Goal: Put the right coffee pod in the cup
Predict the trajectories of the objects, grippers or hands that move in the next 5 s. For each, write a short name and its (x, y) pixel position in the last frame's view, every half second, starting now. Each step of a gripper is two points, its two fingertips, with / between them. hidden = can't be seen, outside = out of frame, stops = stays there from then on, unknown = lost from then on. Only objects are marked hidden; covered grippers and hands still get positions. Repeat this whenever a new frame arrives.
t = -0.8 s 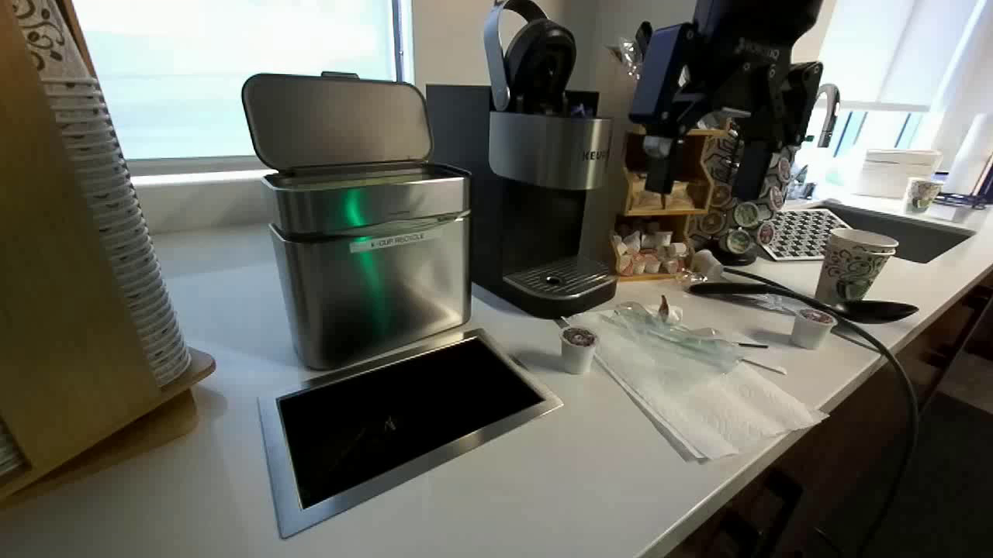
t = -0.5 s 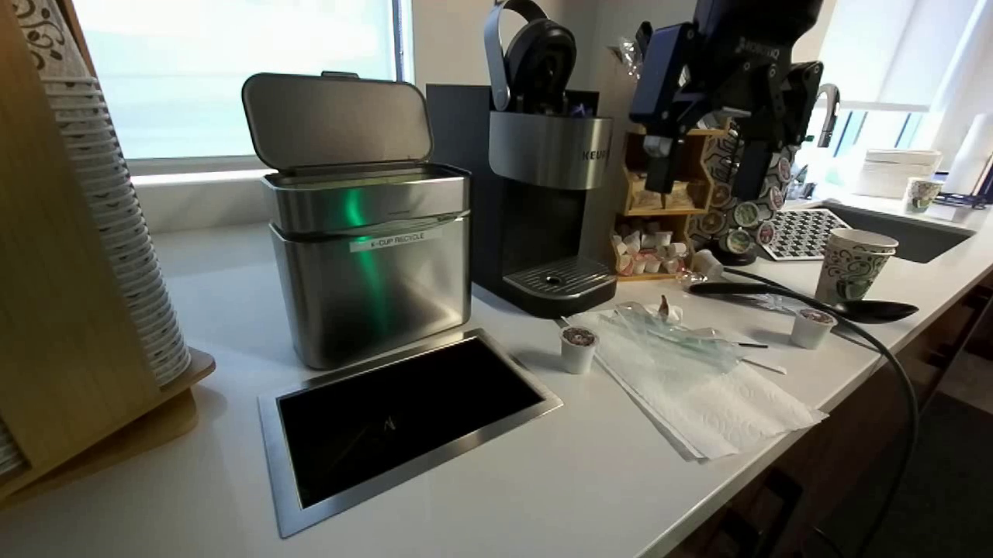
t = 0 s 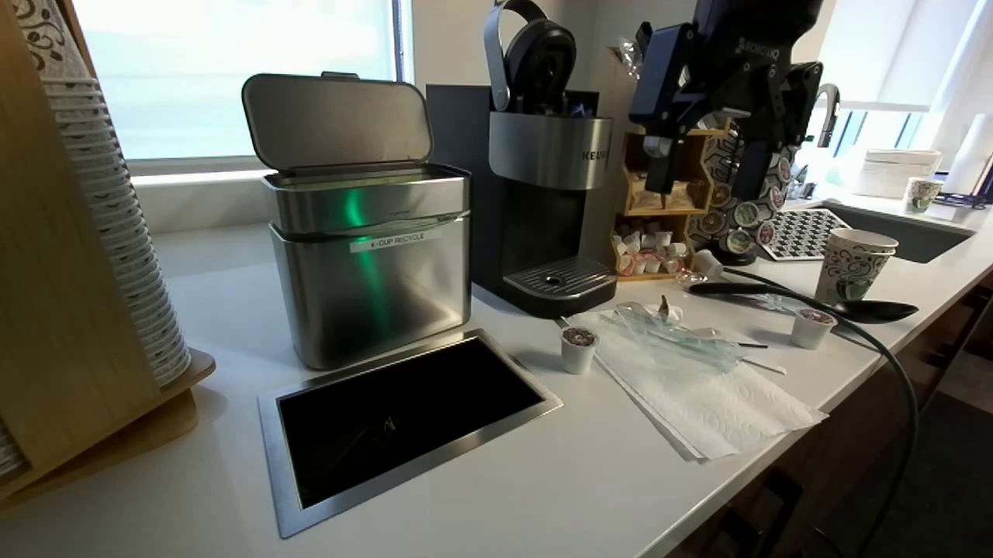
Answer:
gripper: (741, 198)/(663, 194) (741, 198)/(663, 194) (766, 180)/(698, 177) (848, 184)/(775, 183) (869, 193)/(788, 194) (879, 224)/(795, 222) (875, 255)/(797, 254) (874, 261)/(797, 259) (888, 279)/(810, 274) (866, 298)/(793, 289) (871, 315)/(796, 306)

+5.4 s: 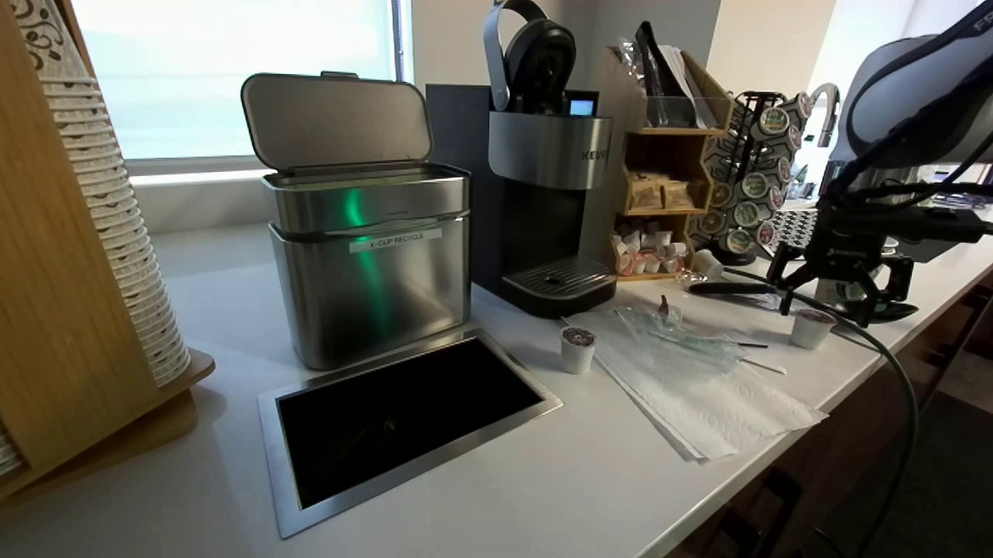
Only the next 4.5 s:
white coffee pod: (811, 329) (819, 296) (826, 263) (837, 227) (865, 174) (867, 171) (857, 199) (864, 215) (872, 223) hidden
gripper: (858, 324)/(786, 315) (832, 338)/(780, 330) (815, 331)/(788, 327) (844, 231)/(820, 222) (879, 168)/(856, 157) (866, 192)/(845, 183) (858, 220)/(837, 213) (870, 233)/(848, 227) (881, 240)/(858, 234) (900, 240)/(852, 230)

